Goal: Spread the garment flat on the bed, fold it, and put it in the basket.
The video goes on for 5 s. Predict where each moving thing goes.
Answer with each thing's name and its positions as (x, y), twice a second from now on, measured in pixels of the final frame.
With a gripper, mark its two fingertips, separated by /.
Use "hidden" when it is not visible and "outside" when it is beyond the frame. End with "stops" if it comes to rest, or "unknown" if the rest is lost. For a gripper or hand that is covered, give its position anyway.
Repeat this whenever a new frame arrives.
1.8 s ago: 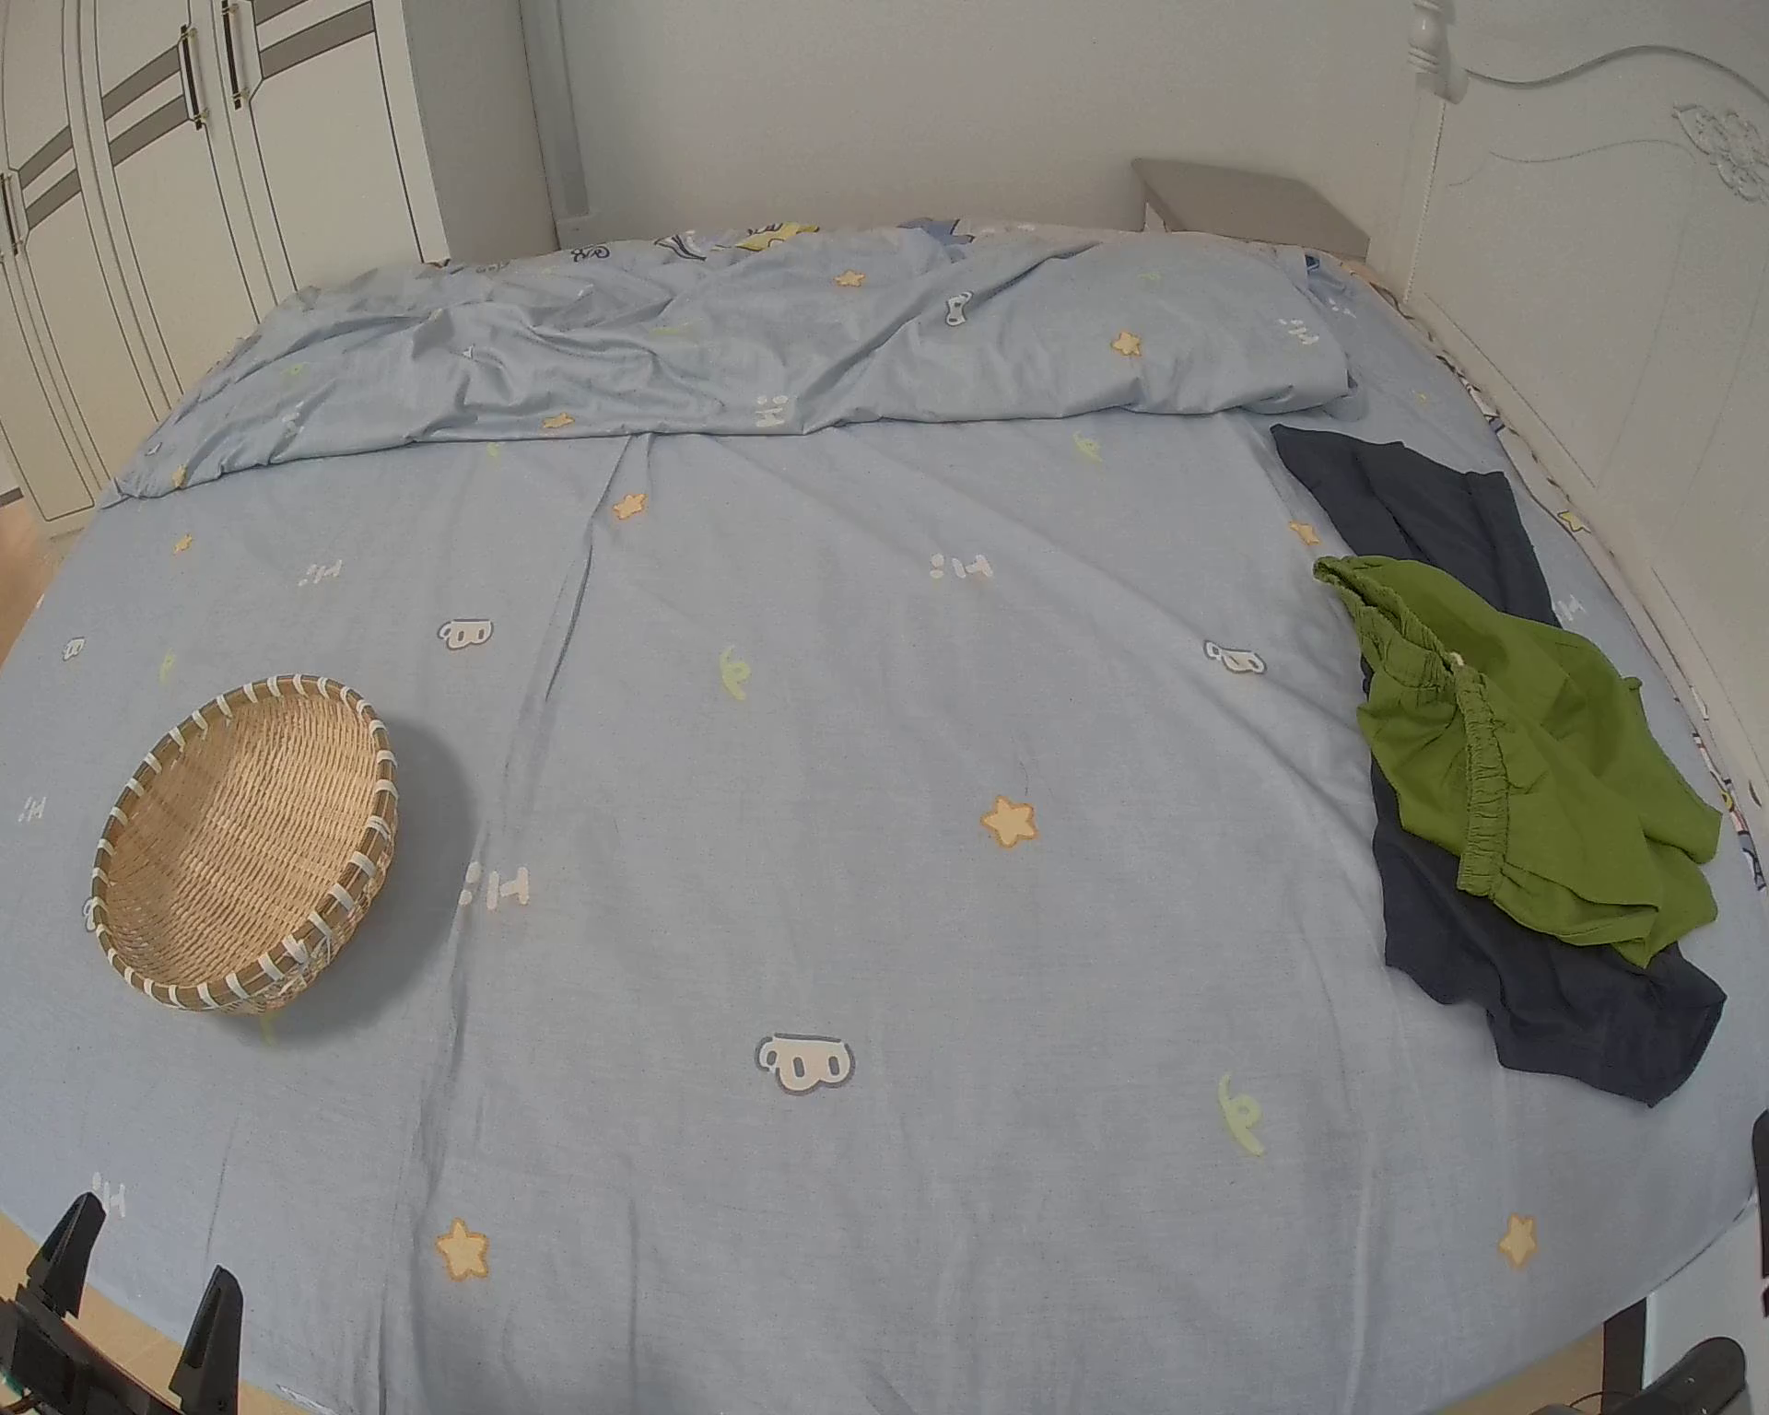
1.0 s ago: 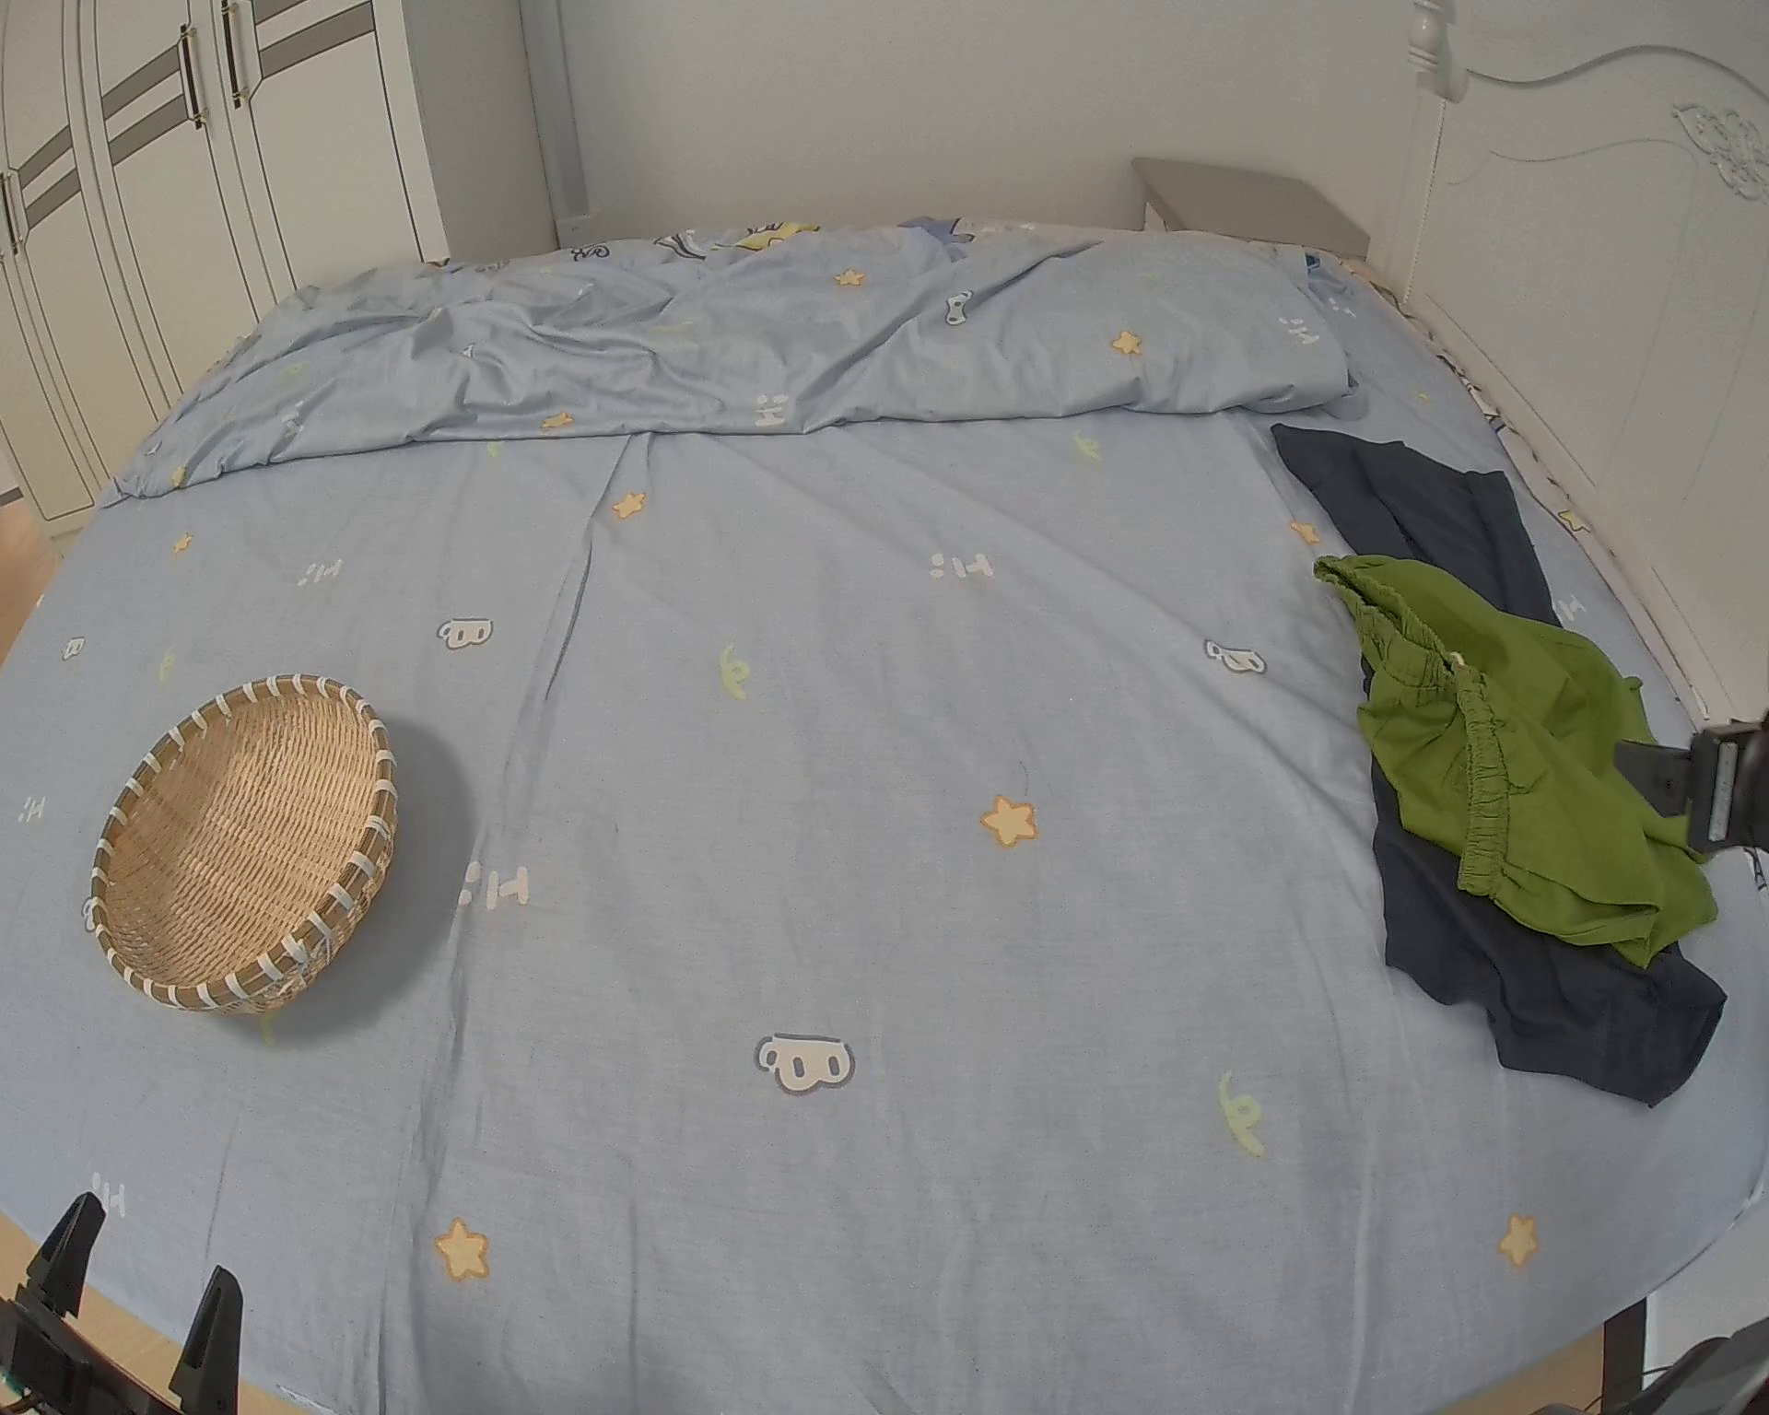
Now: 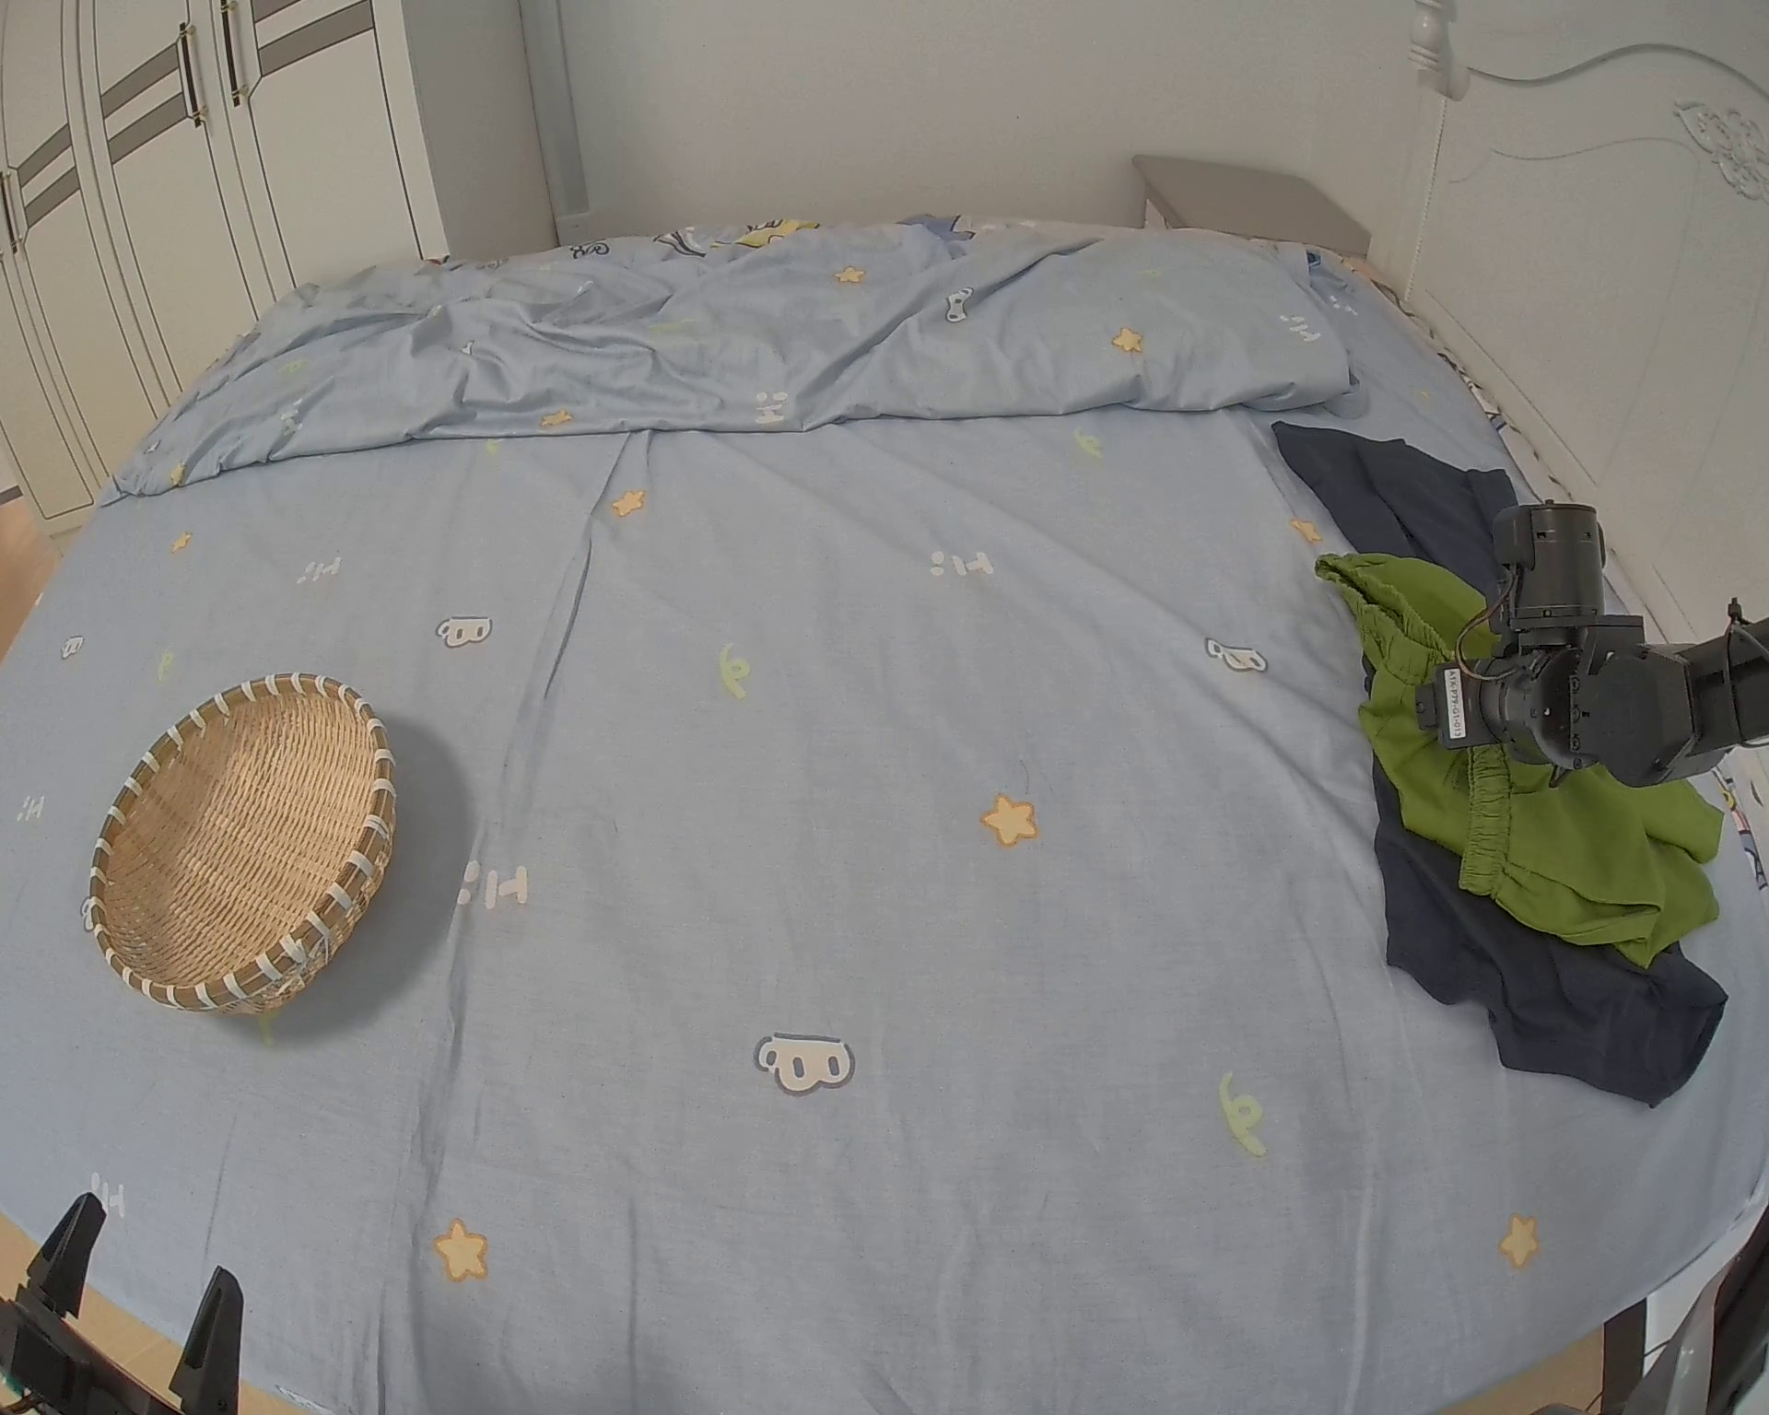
green drawstring shorts: (1529, 757) (1529, 762) (1529, 767) (1508, 790) (1392, 829) (1139, 884) (1058, 942) (1035, 953) stops
robot's left gripper: (89, 1189)/(216, 1265) (89, 1189)/(216, 1265) (89, 1189)/(216, 1265) (89, 1189)/(216, 1265) (89, 1189)/(216, 1265) (89, 1189)/(216, 1265) (89, 1189)/(216, 1265) (78, 1180)/(200, 1257) (80, 1096)/(127, 1191) (404, 1095)/(482, 1108) (547, 1151)/(615, 1138)
robot's right gripper: (1419, 703)/(1533, 683) (1464, 699)/(1476, 697) (1423, 707)/(1436, 705) (1379, 651)/(1393, 653) (1204, 683)/(1221, 683) (853, 598)/(877, 598) (688, 728)/(850, 710) (692, 774)/(902, 754) (1093, 626)/(1228, 695) (1285, 708)/(1378, 780) (1318, 769)/(1403, 835)

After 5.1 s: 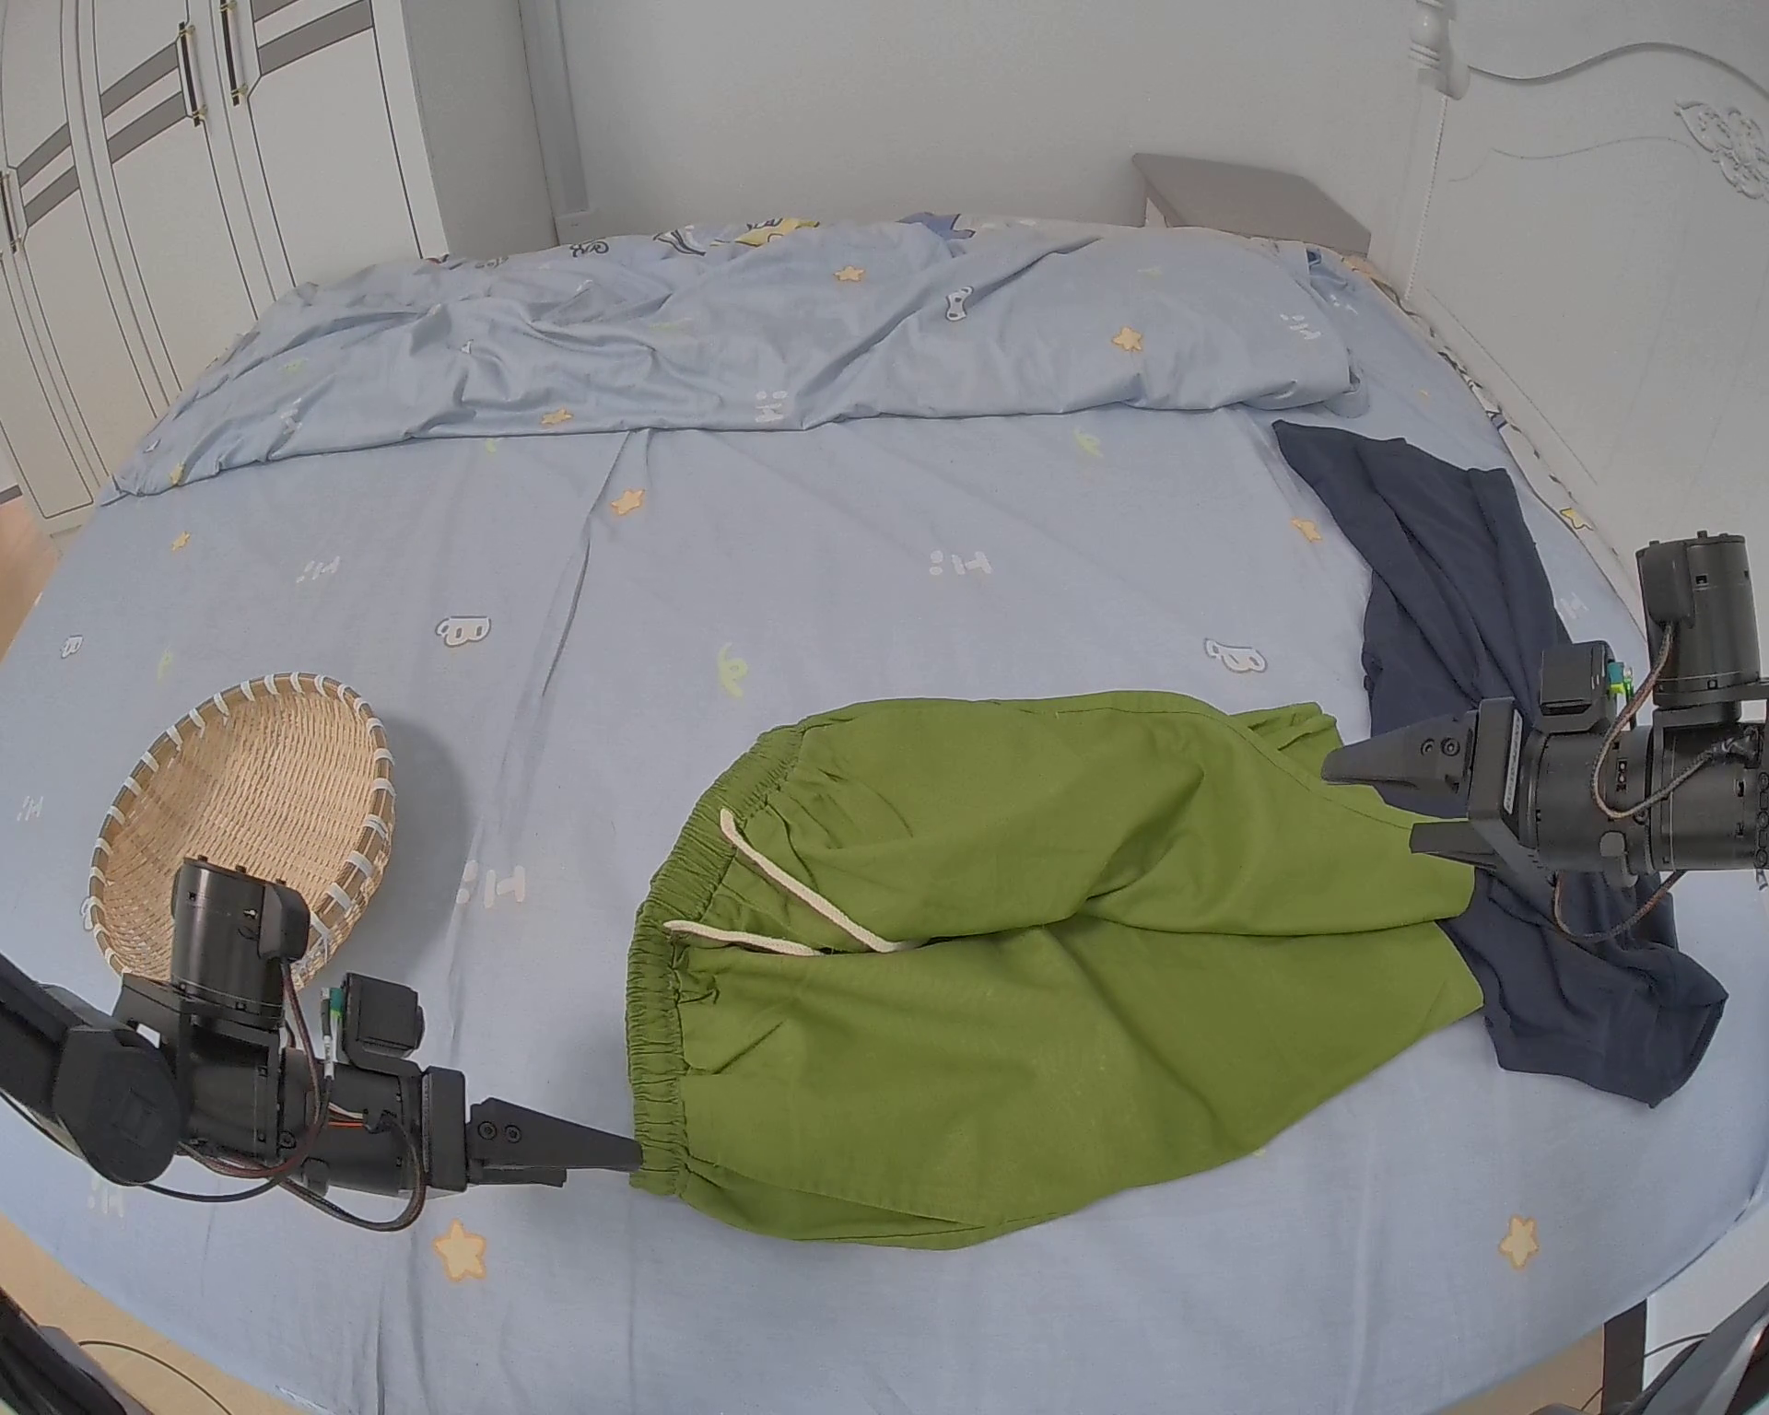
green drawstring shorts: (1023, 953) (1023, 953) (1023, 953) (1001, 956) (960, 970) (938, 975) (934, 976) (934, 976) (932, 976) (932, 1006) (918, 1065)
robot's left gripper: (556, 1157)/(625, 1141) (630, 1175)/(702, 1161) (666, 1133)/(729, 1102) (635, 1141)/(641, 1136) (512, 1137)/(515, 1131) (478, 1128)/(481, 1123) (479, 1125)/(483, 1119) (480, 1125)/(483, 1119) (474, 1119)/(477, 1113) (458, 1141)/(459, 1134) (430, 1201)/(434, 1197)
robot's right gripper: (1318, 773)/(1404, 838) (1318, 778)/(1404, 842) (1315, 786)/(1401, 847) (1300, 815)/(1387, 872) (1307, 966)/(1392, 1000) (1336, 1057)/(1407, 1079) (1300, 1091)/(1358, 1117) (1267, 1101)/(1320, 1128) (1320, 1116)/(1324, 1119) (1332, 1174)/(1338, 1175) (1338, 1253)/(1344, 1252)

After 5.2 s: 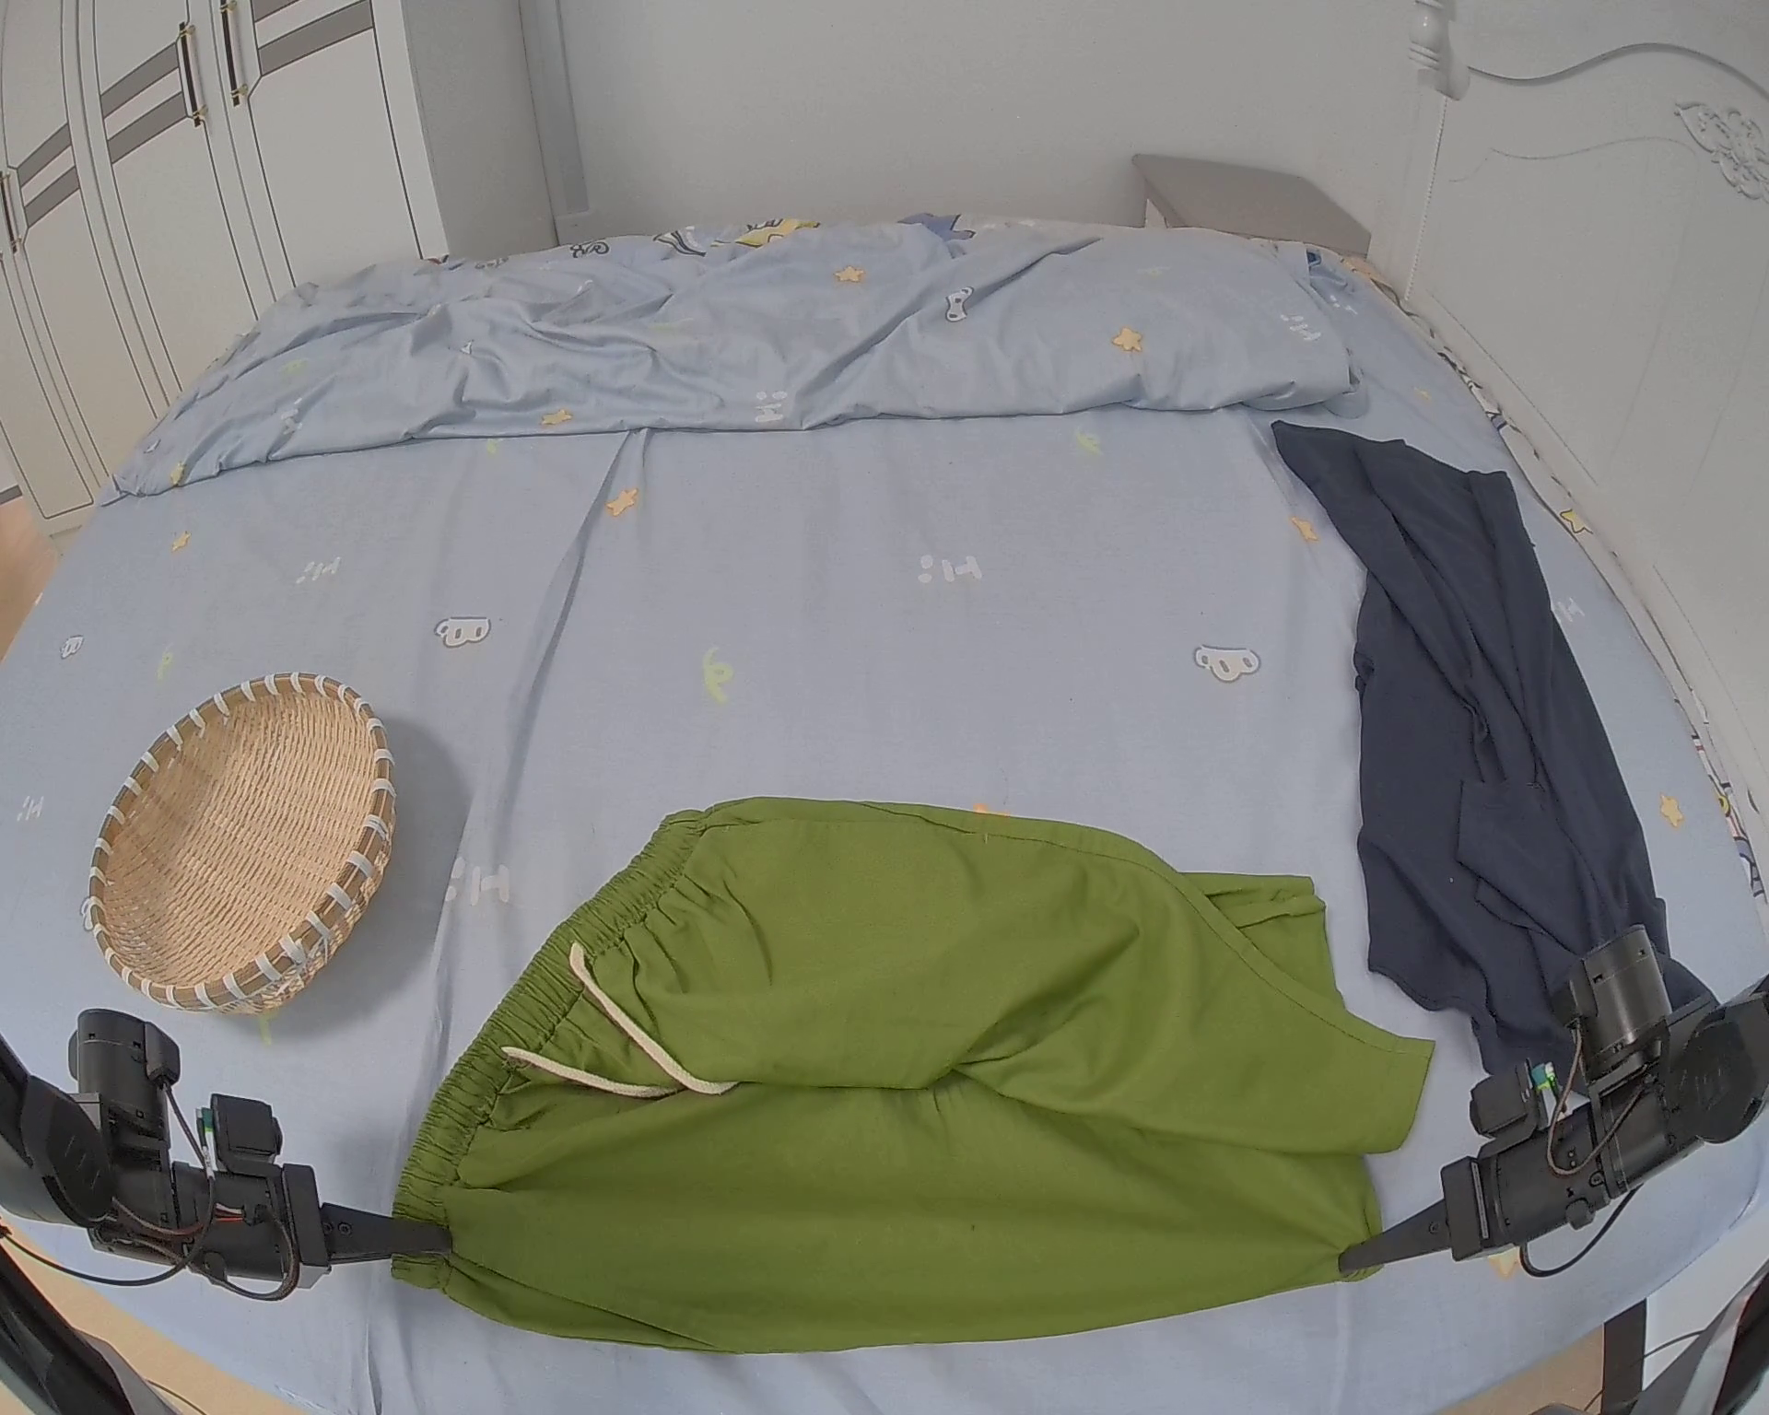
green drawstring shorts: (912, 1089) (912, 1089) (912, 1089) (912, 1089) (912, 1089) (912, 1089) (911, 1086) (904, 1078) (894, 1068) stops
robot's left gripper: (432, 1231)/(436, 1228) (428, 1236)/(449, 1222) (393, 1204)/(429, 1161) (334, 928)/(379, 851) (491, 739)/(563, 660) (643, 845)/(725, 776) (701, 843)/(716, 831) (679, 816)/(687, 808) (666, 797)/(675, 790) (664, 792)/(673, 784) (657, 786)/(666, 779)
robot's right gripper: (1338, 1263)/(1344, 1262) (1323, 1269)/(1344, 1266) (1312, 1248)/(1376, 1235) (1385, 1082)/(1442, 1071) (1419, 895)/(1473, 885) (1405, 902)/(1464, 876) (1401, 915)/(1458, 885) (1405, 990)/(1468, 973) (1359, 1047)/(1427, 1041) (1342, 1059)/(1393, 1057) (1360, 1037)/(1365, 1037)

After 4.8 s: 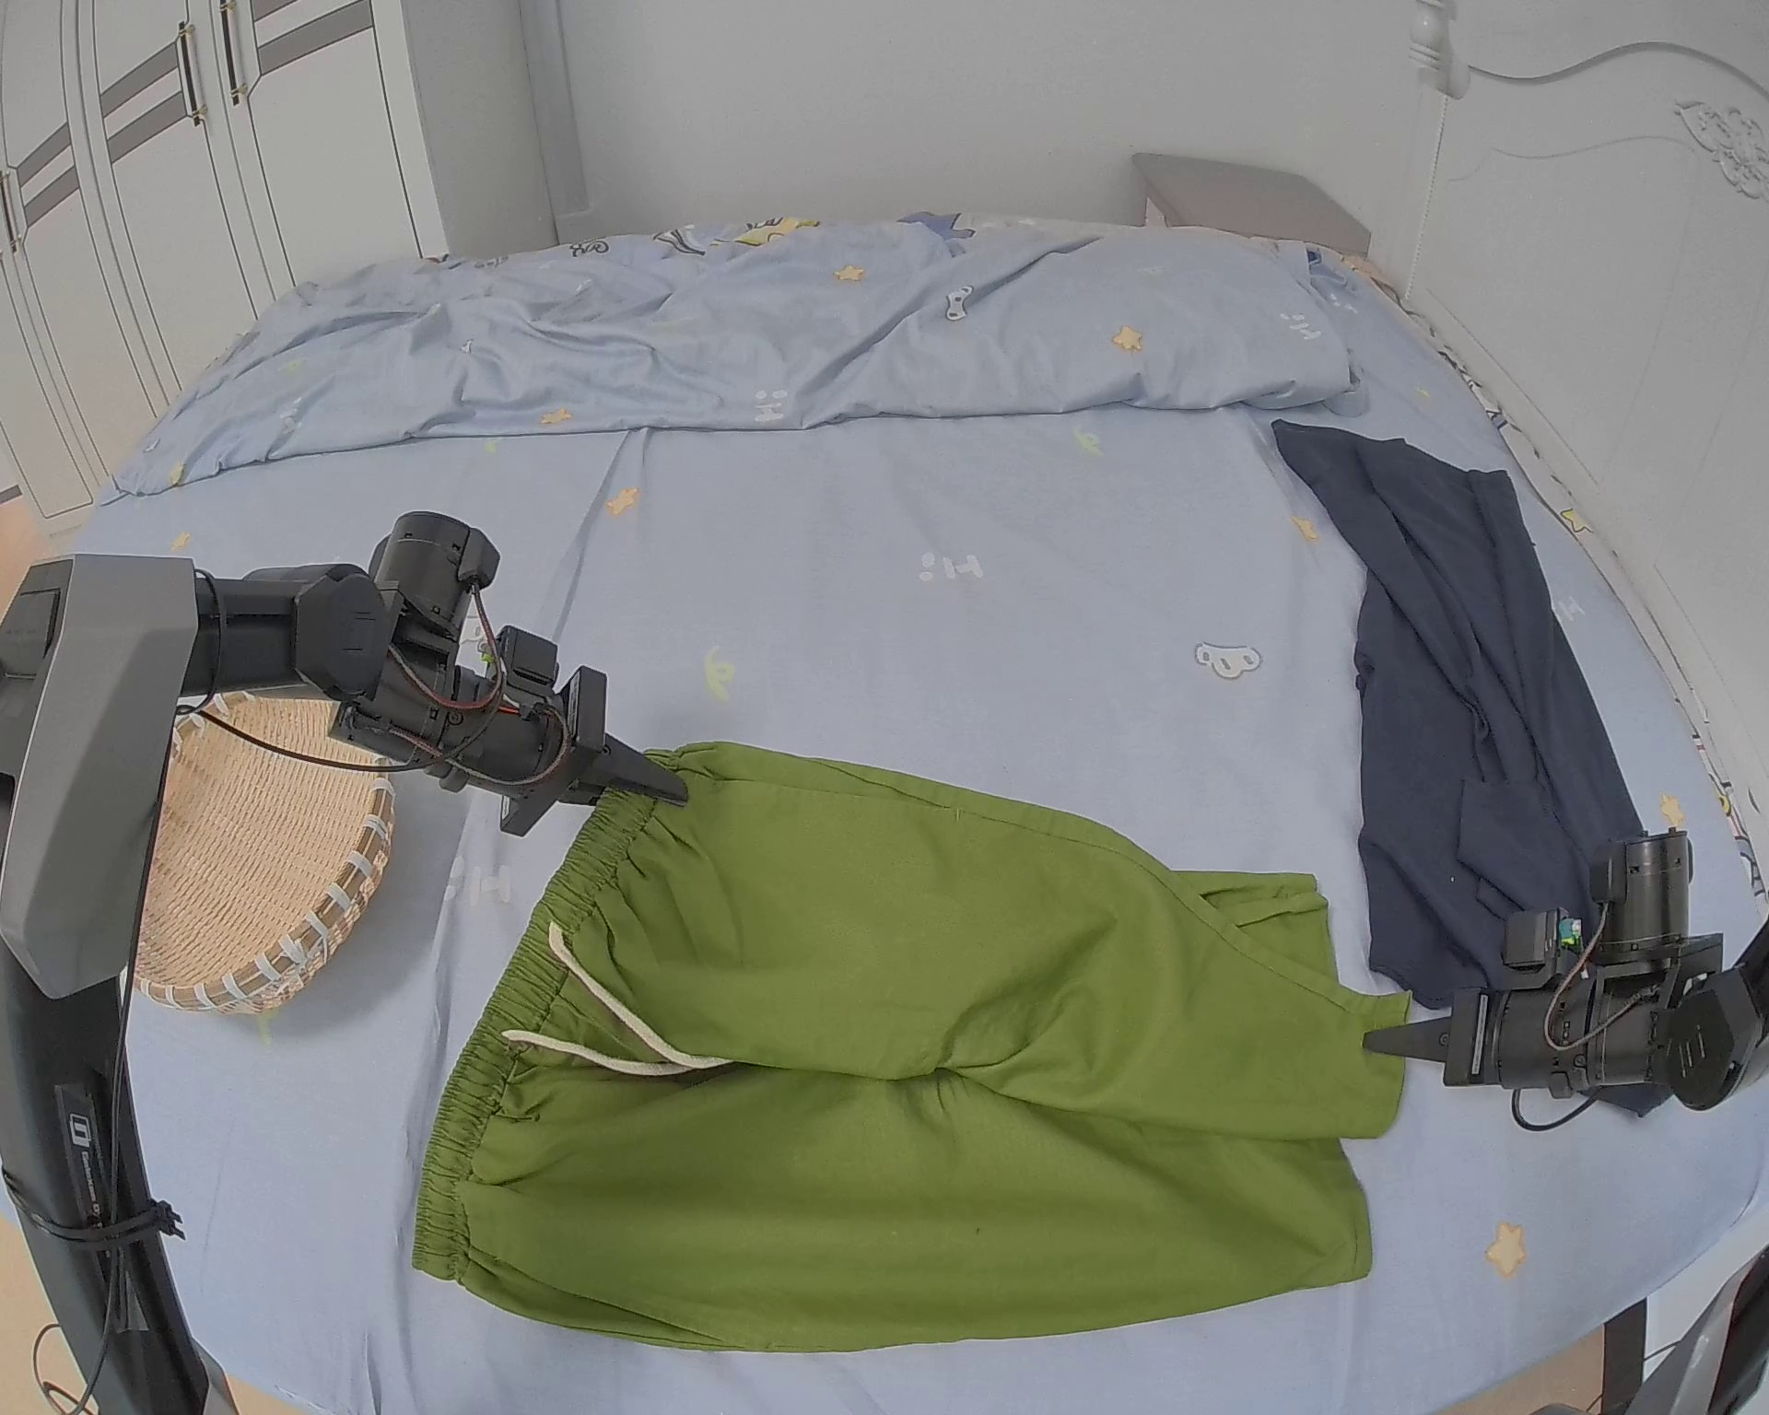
green drawstring shorts: (893, 1064) (890, 1053) (912, 1020) (934, 981) (912, 956) (910, 929) (907, 923) (904, 927) (904, 940) (902, 953) (901, 962)
robot's left gripper: (665, 791)/(673, 784) (635, 772)/(644, 764) (610, 753)/(618, 745) (576, 725)/(584, 719) (524, 692)/(531, 687) (519, 657)/(527, 653) (512, 664)/(520, 660) (511, 655)/(519, 652) (509, 654)/(523, 648) (484, 664)/(560, 633) (442, 670)/(519, 625)
robot's right gripper: (1359, 1042)/(1363, 1042) (1374, 956)/(1378, 957) (1450, 859)/(1454, 859) (1504, 747)/(1507, 746) (1352, 611)/(1357, 612) (1282, 530)/(1288, 532) (1255, 535)/(1261, 536) (1232, 560)/(1238, 561) (1214, 568)/(1221, 569) (1156, 588)/(1253, 595) (1221, 591)/(1321, 629)

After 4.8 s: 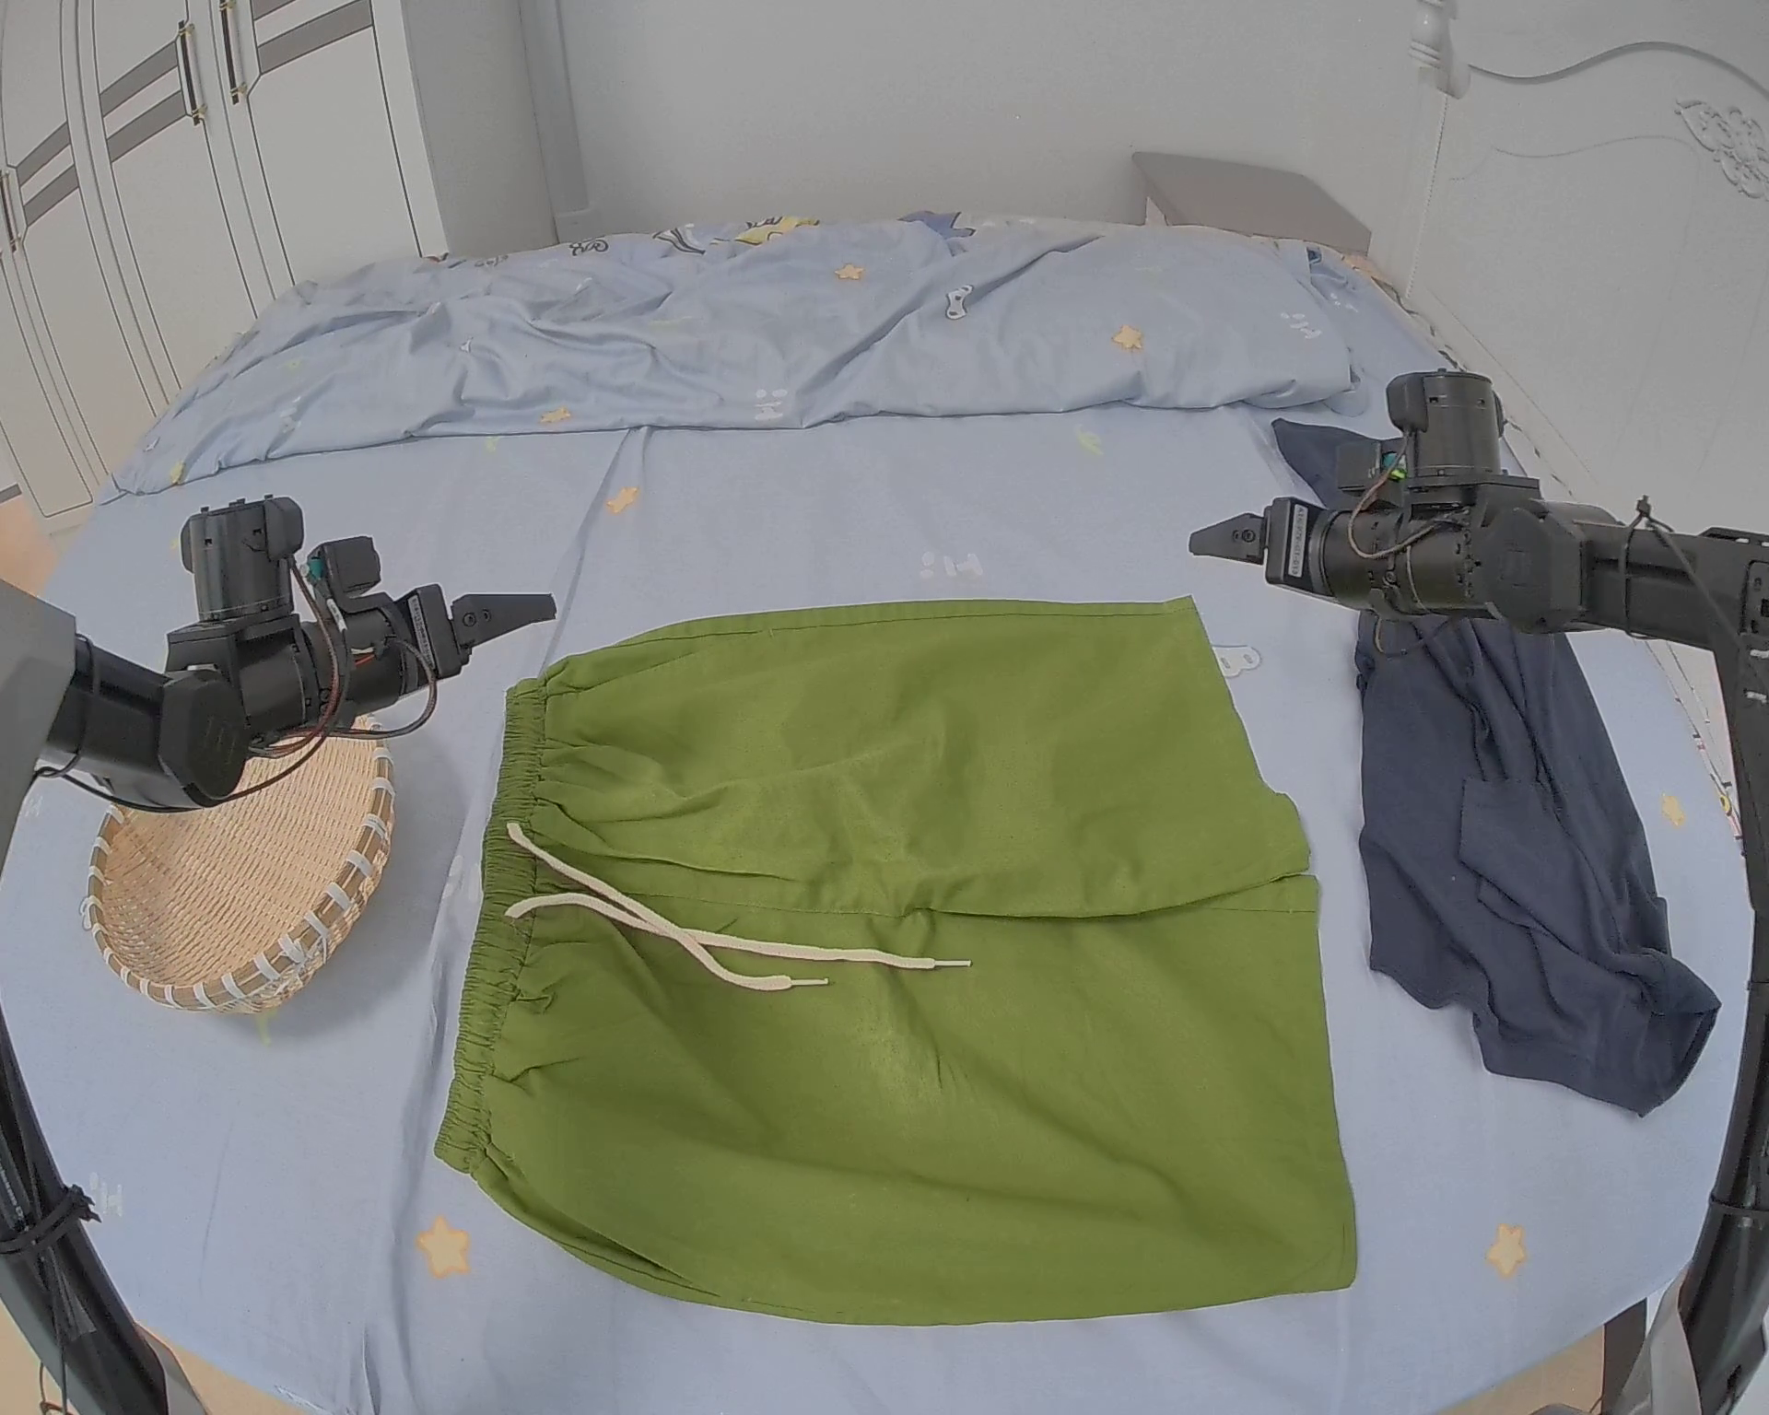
robot's left gripper: (460, 636)/(538, 602) (431, 828)/(500, 771) (426, 1204)/(479, 1164) (428, 1222)/(484, 1199) (438, 1158)/(493, 1141) (454, 1121)/(508, 1106) (475, 1137)/(480, 1136) (442, 1175)/(445, 1172) (426, 1169)/(429, 1167) stops
robot's right gripper: (1189, 551)/(1287, 577) (1271, 693)/(1370, 734) (1339, 913)/(1429, 934) (1357, 927)/(1442, 943) (1360, 926)/(1444, 943) (1353, 929)/(1436, 949) (1340, 941)/(1424, 961) (1329, 1132)/(1414, 1127) (1302, 1265)/(1381, 1248) (1249, 1291)/(1321, 1268) (1243, 1274)/(1287, 1259)

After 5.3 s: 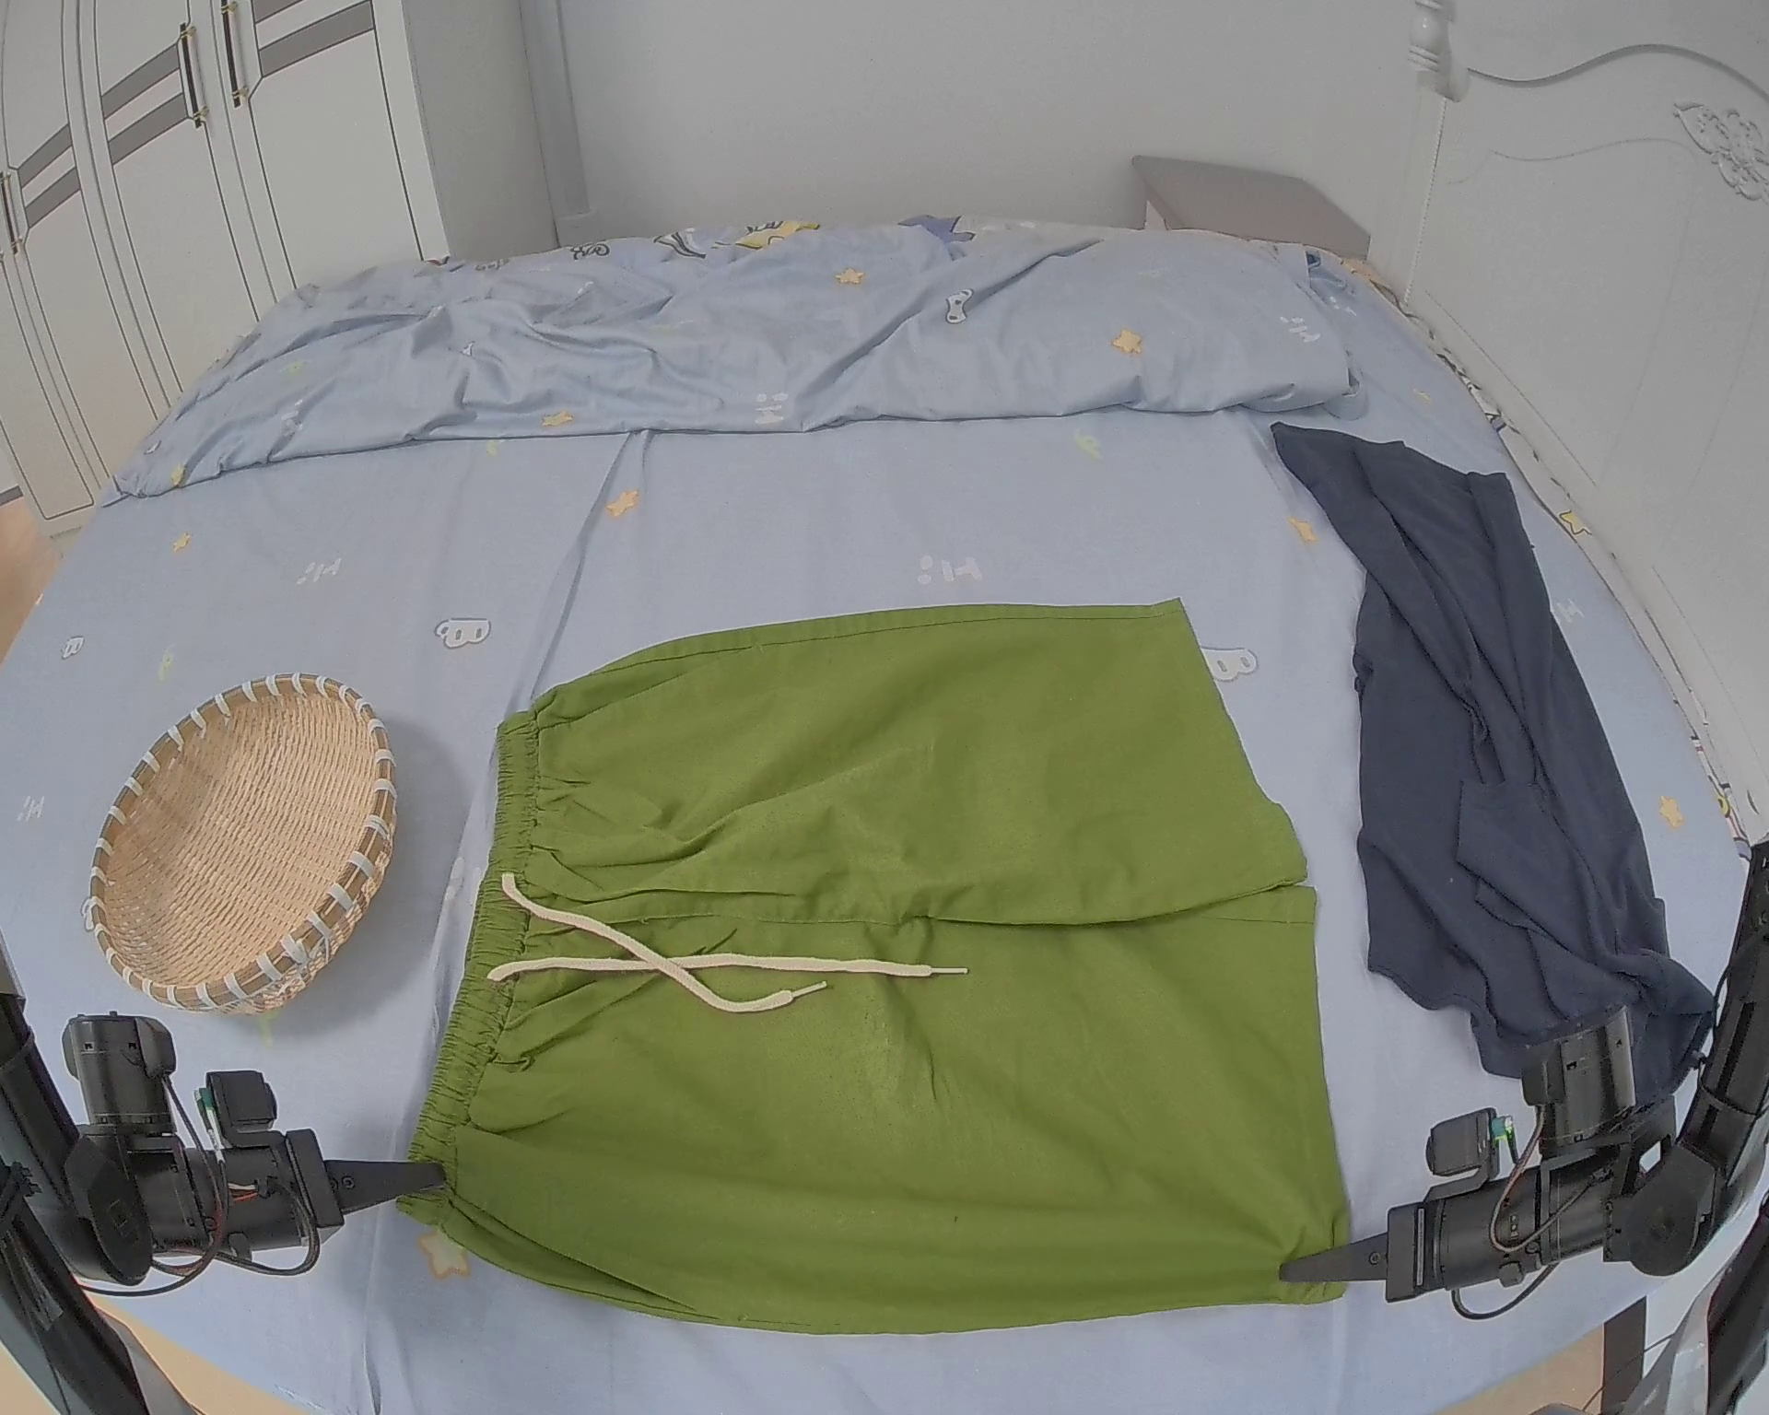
green drawstring shorts: (895, 978) (898, 1008) (896, 1021) (900, 989) (907, 879) (915, 824) (901, 807) (913, 801) (914, 798) (907, 796) (900, 794)
robot's left gripper: (426, 1169)/(429, 1166) (421, 1213)/(424, 1210) (407, 1255)/(411, 1254) (399, 1195)/(403, 1190) (361, 903)/(365, 894) (387, 797)/(391, 788) (378, 790)/(382, 781) (384, 795)/(388, 786) (388, 802)/(392, 793) (383, 790)/(387, 781) (385, 779)/(388, 770)
robot's right gripper: (1276, 1275)/(1281, 1274) (1319, 1331)/(1324, 1329) (1333, 1322)/(1339, 1319) (1358, 1211)/(1363, 1210) (1392, 881)/(1397, 883) (1364, 663)/(1370, 668) (1297, 605)/(1303, 610) (1296, 584)/(1303, 590) (1368, 631)/(1373, 637) (1316, 598)/(1323, 604) (1247, 552)/(1254, 557)

